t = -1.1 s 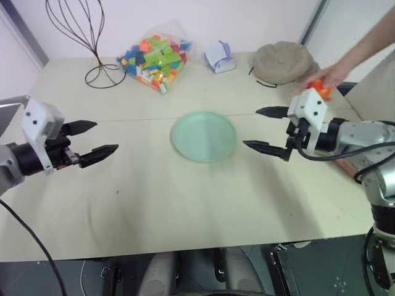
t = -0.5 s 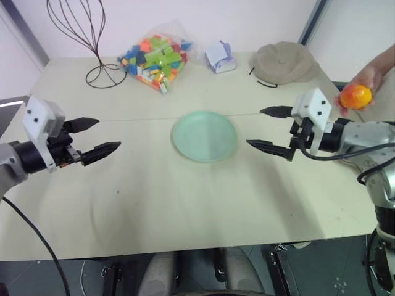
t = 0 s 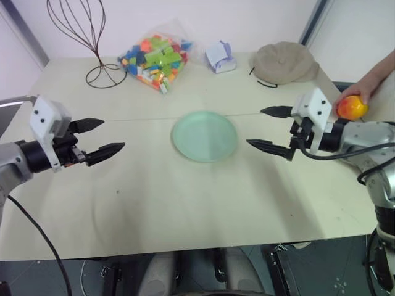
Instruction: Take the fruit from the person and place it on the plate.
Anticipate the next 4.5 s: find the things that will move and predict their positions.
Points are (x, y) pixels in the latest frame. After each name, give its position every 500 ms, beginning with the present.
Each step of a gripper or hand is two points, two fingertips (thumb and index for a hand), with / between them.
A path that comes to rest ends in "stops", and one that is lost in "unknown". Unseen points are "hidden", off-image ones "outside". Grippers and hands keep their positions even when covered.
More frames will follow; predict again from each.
red-orange pomegranate: (352, 108) (267, 90) (165, 69) (121, 64) (117, 64) (120, 69) (139, 84) (176, 112) (200, 128) (205, 133)
left gripper: (104, 121)/(125, 144) (101, 106)/(126, 127) (96, 86)/(126, 106) (90, 69)/(124, 83) (97, 64)/(127, 68) (104, 68)/(131, 70) (126, 80)/(149, 88) (167, 105)/(183, 117) (193, 118)/(205, 134) (194, 102)/(206, 122)
human hand: (364, 103)/(336, 113) (281, 95)/(250, 87) (180, 85)/(146, 57) (138, 84)/(102, 49) (135, 84)/(99, 51) (158, 86)/(126, 57) (269, 88)/(252, 76) (335, 91)/(328, 91) outside outside

